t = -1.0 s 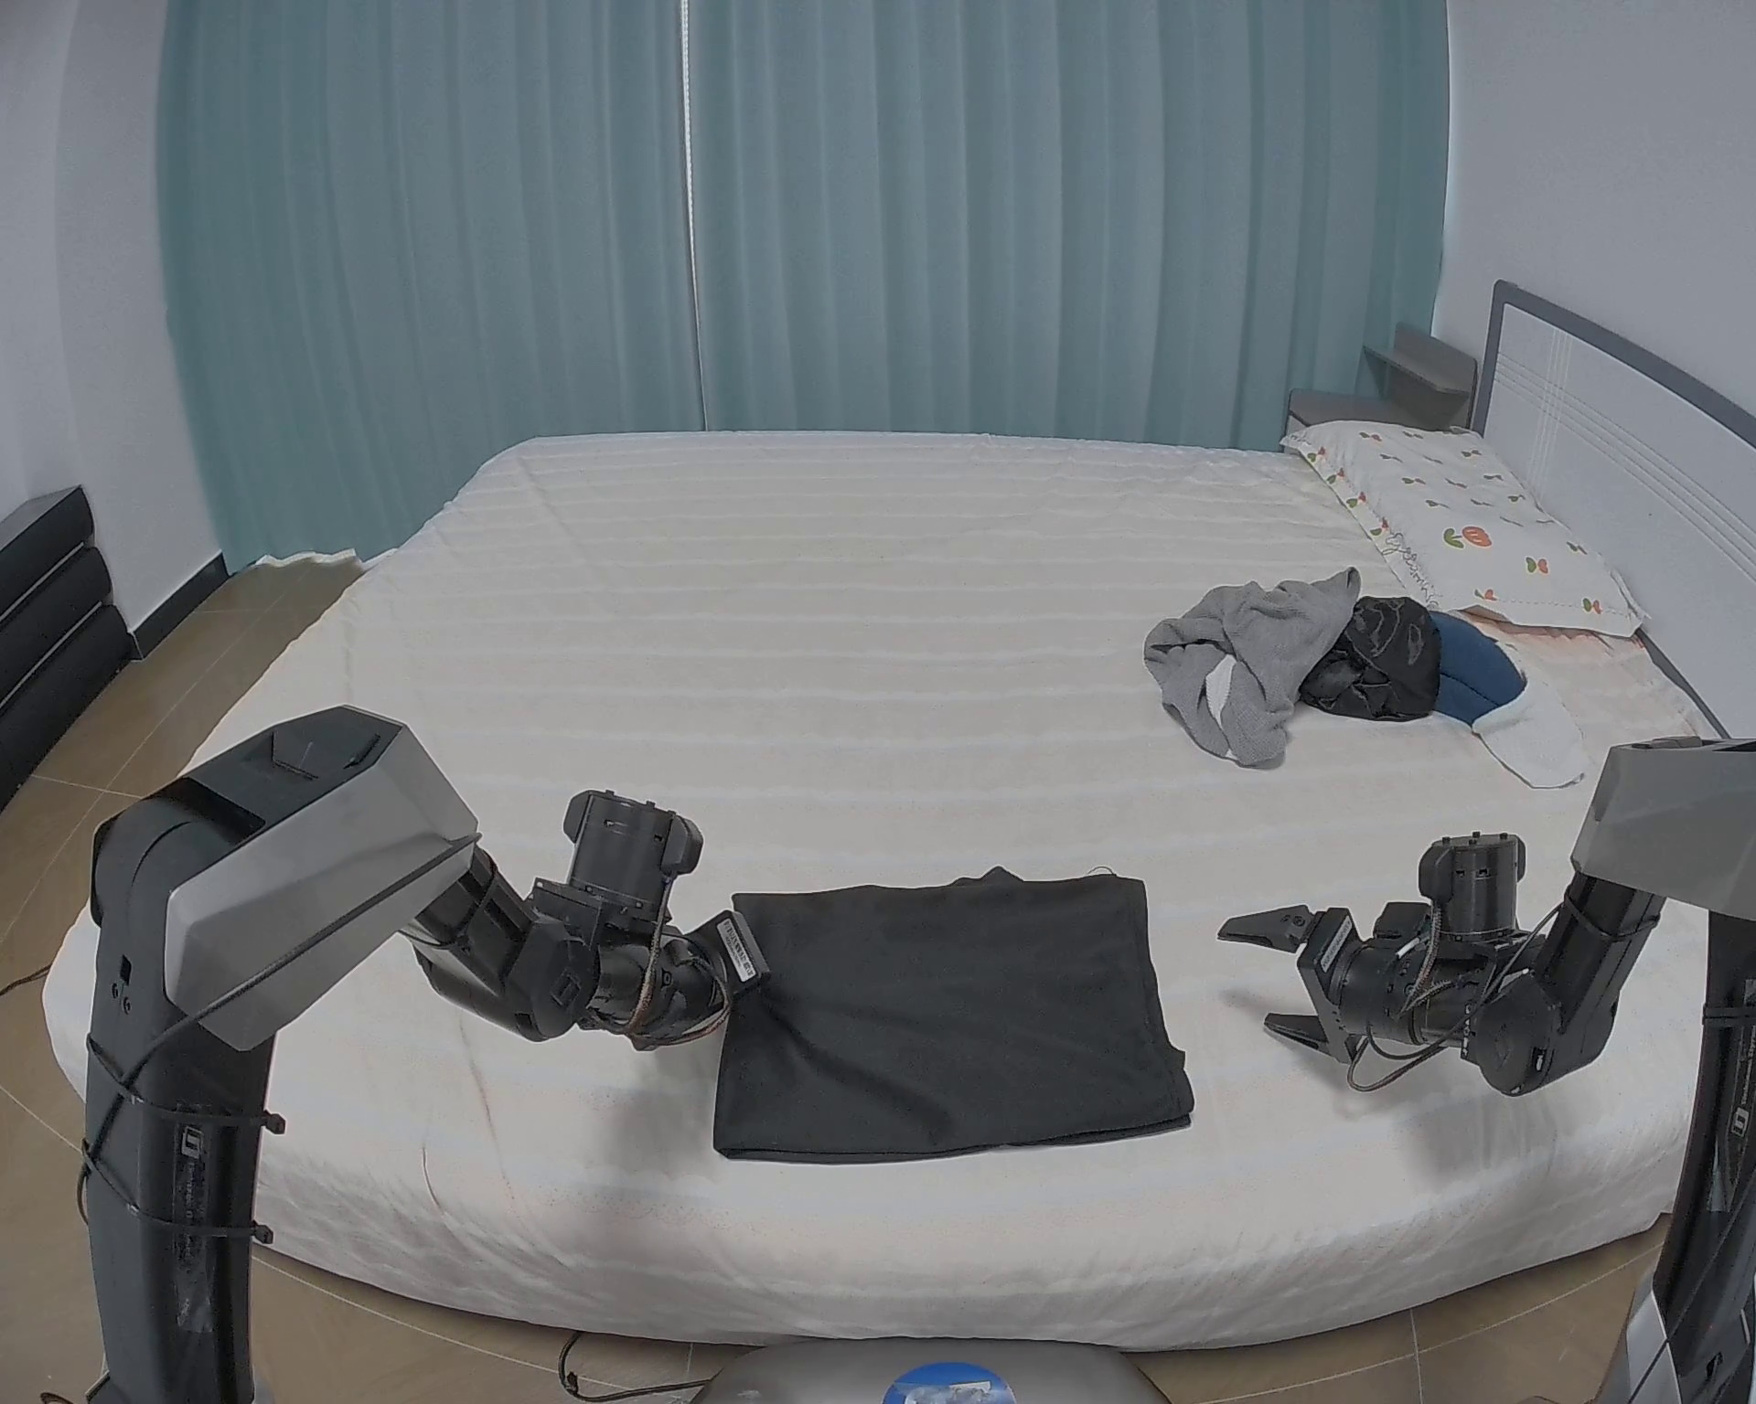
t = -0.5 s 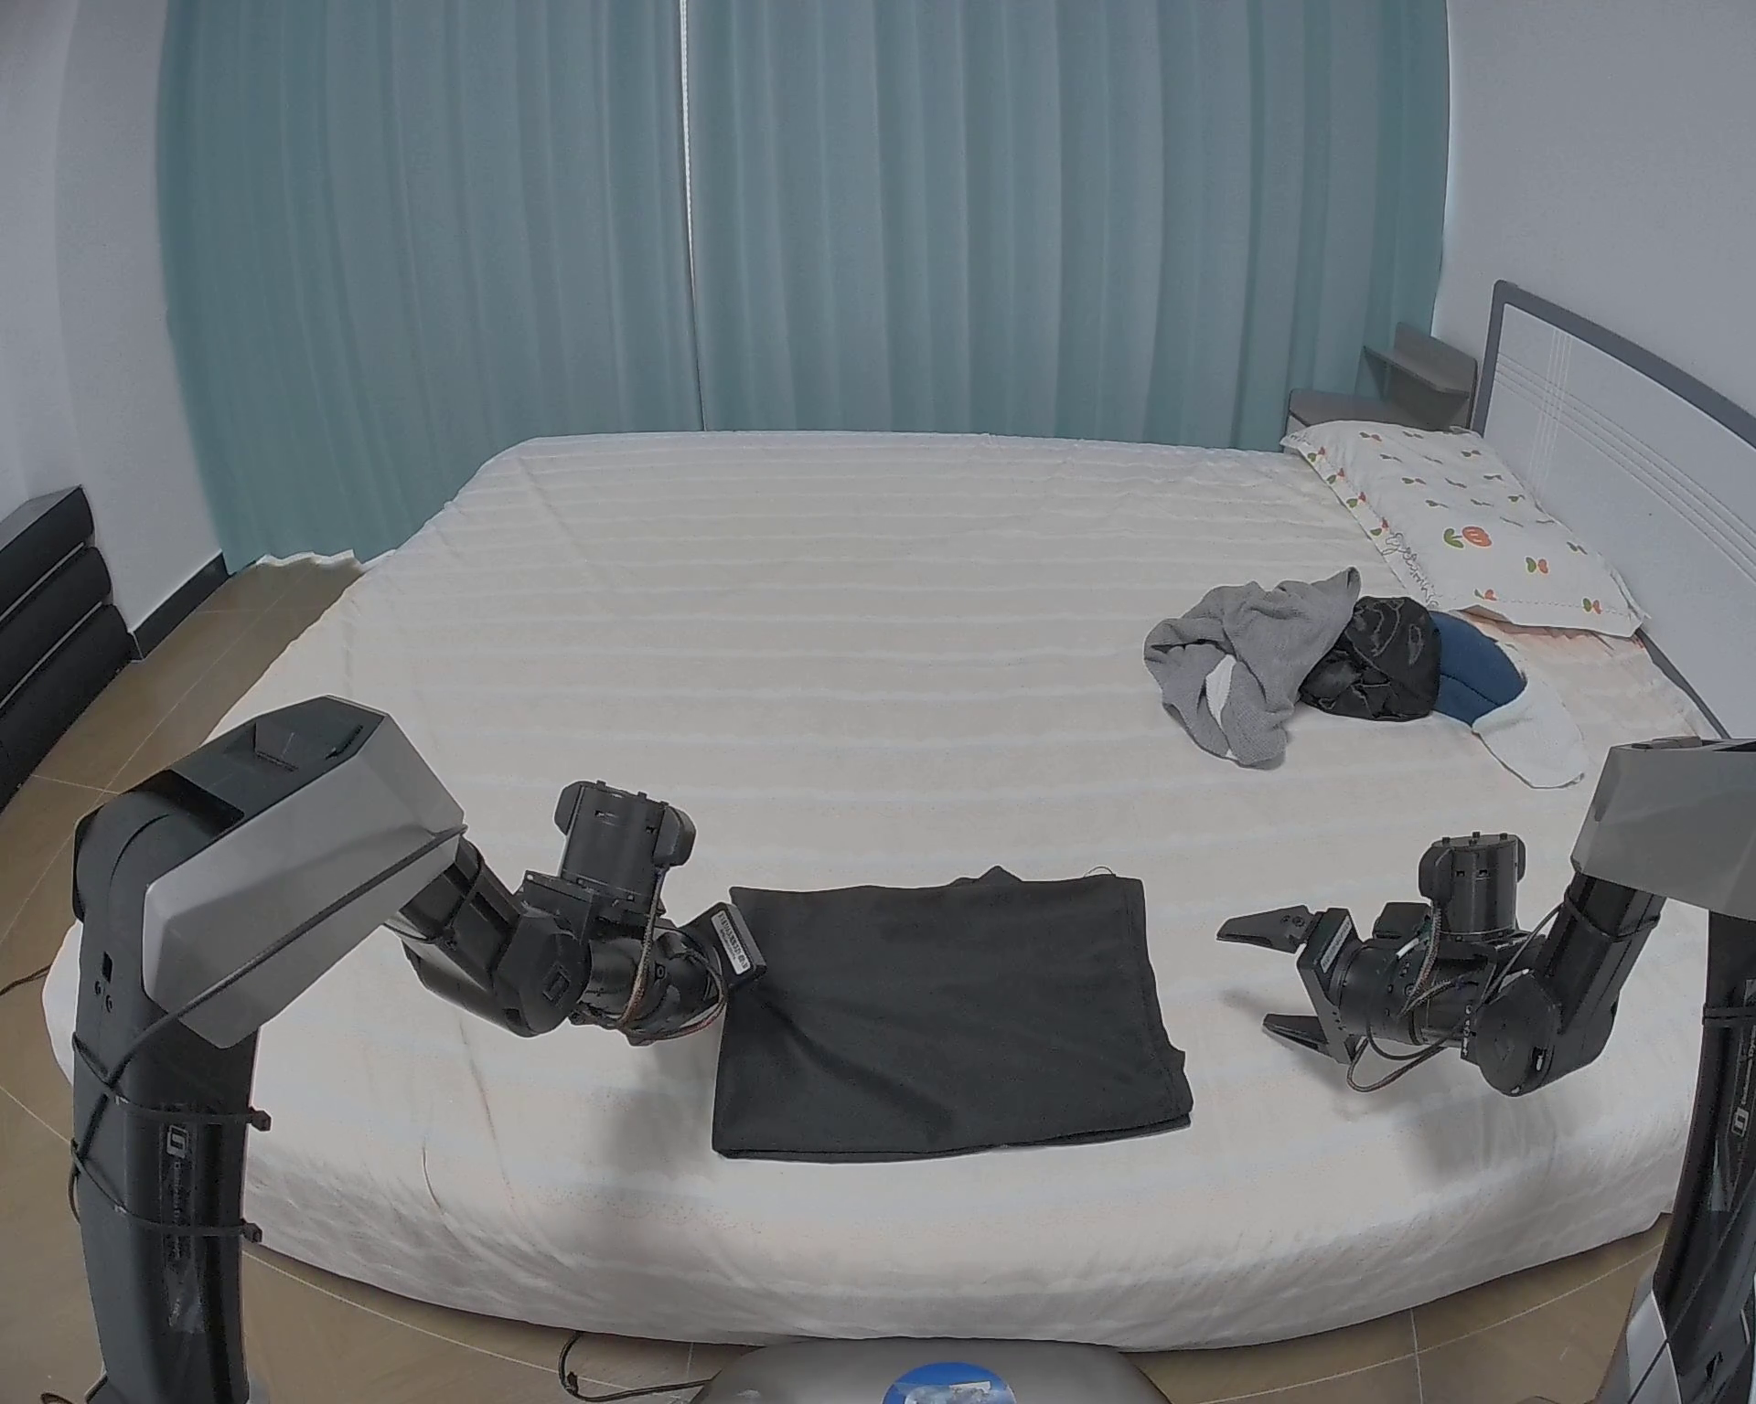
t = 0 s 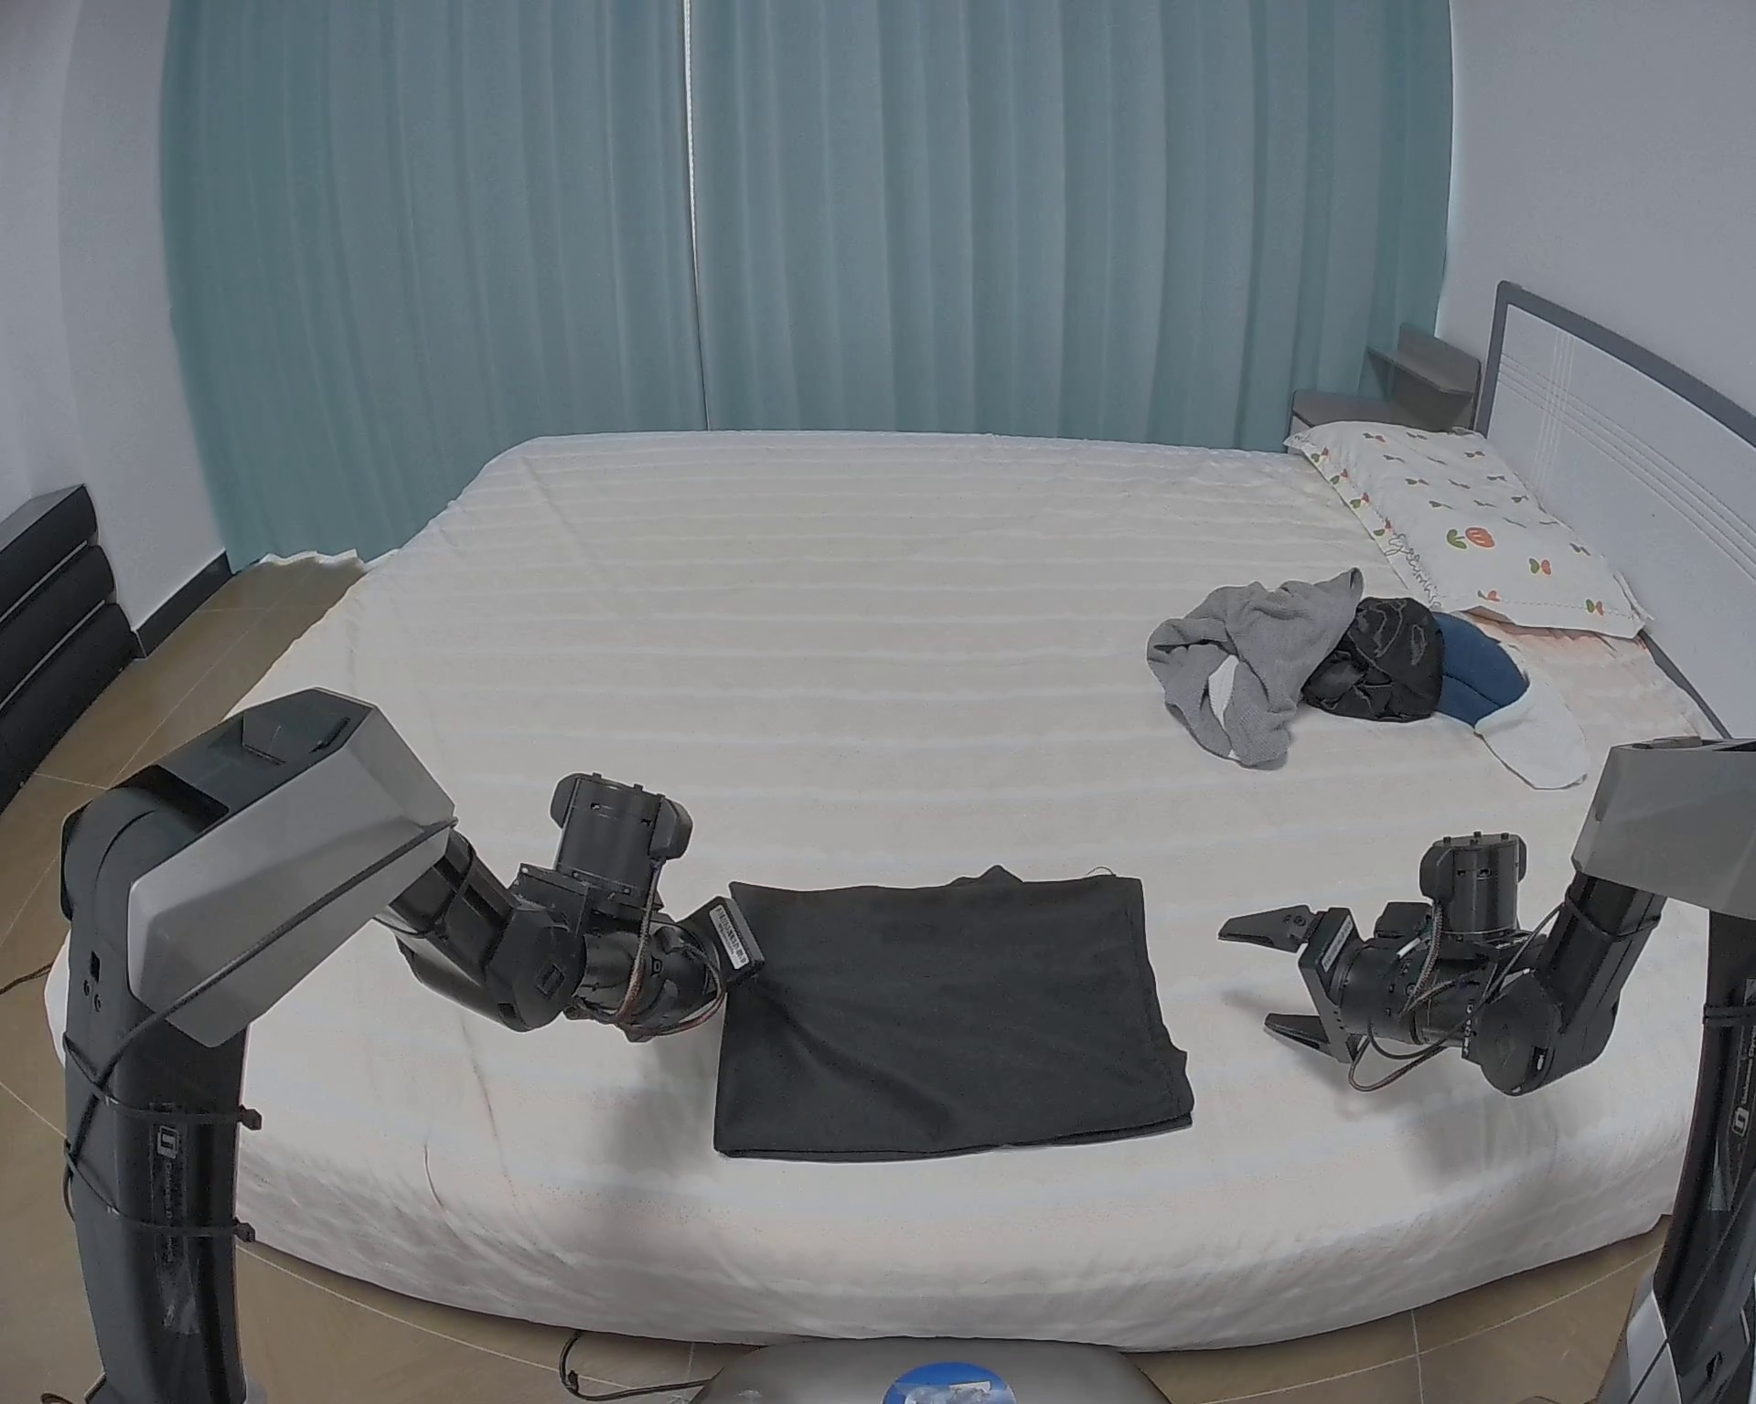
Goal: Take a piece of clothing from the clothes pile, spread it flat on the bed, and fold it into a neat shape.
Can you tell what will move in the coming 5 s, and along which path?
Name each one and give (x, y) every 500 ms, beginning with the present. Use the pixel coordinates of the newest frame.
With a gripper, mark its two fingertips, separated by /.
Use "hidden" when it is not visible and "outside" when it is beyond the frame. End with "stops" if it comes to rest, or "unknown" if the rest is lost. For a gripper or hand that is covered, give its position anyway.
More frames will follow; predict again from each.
robot's left gripper: (738, 977)/(745, 973) (738, 972)/(744, 967) (736, 972)/(743, 968) (737, 975)/(744, 970) (745, 983)/(752, 979) (718, 975)/(814, 909) (743, 946)/(831, 880) (756, 913)/(761, 908) (742, 911)/(747, 906) (705, 945)/(781, 870) (615, 893)/(694, 794)

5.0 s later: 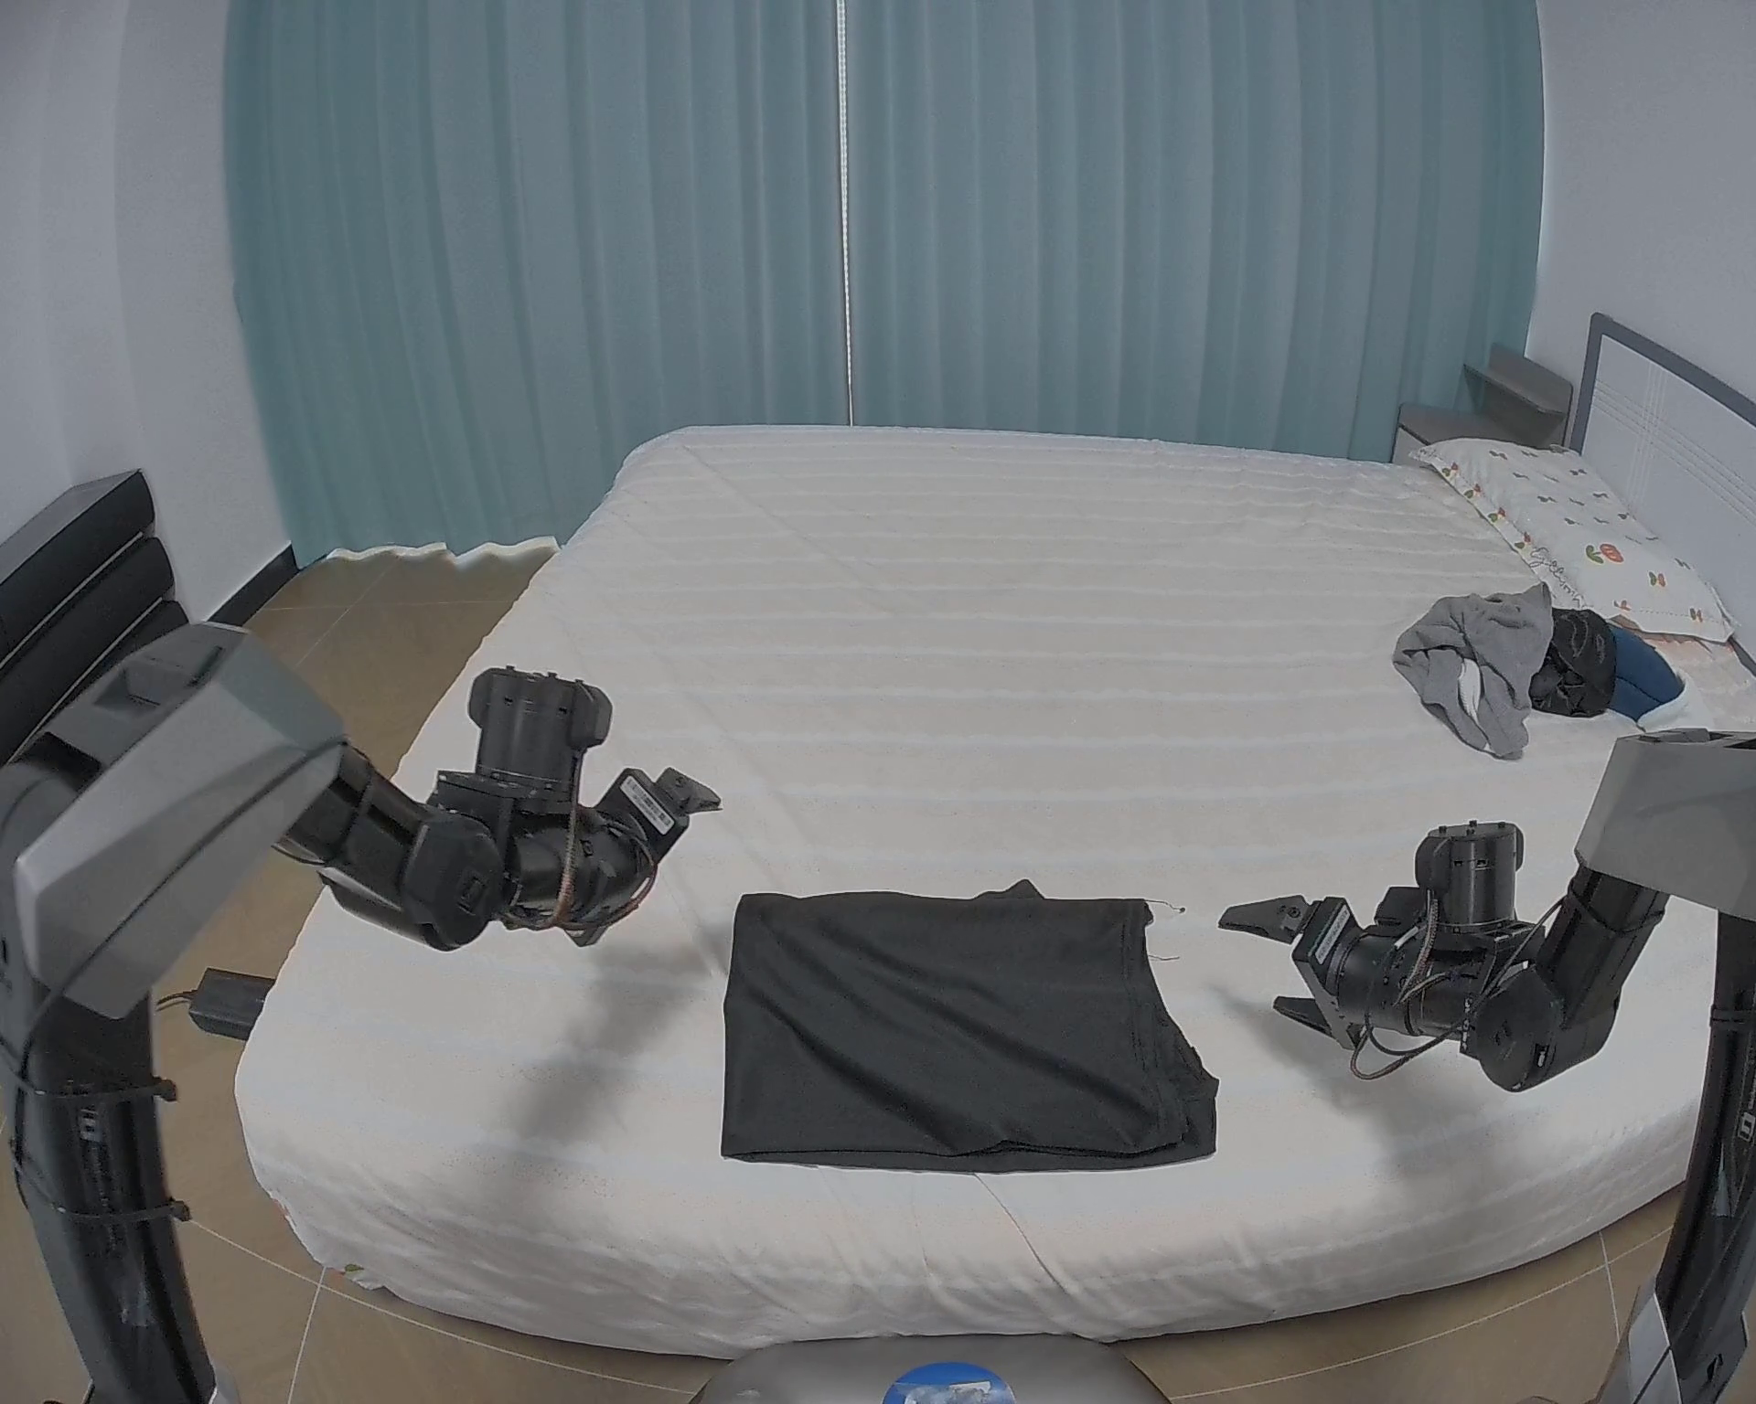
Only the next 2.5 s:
robot's left gripper: (615, 893)/(694, 794) (442, 795)/(527, 665) (112, 776)/(189, 664) outside outside outside/(34, 1098)
robot's right gripper: (1234, 901)/(1286, 983) (1392, 778)/(1453, 859) (1579, 899)/(1638, 908) (1611, 1189)/(1685, 1096) (1620, 1238)/(1707, 1137) (1636, 1203)/(1735, 1103)

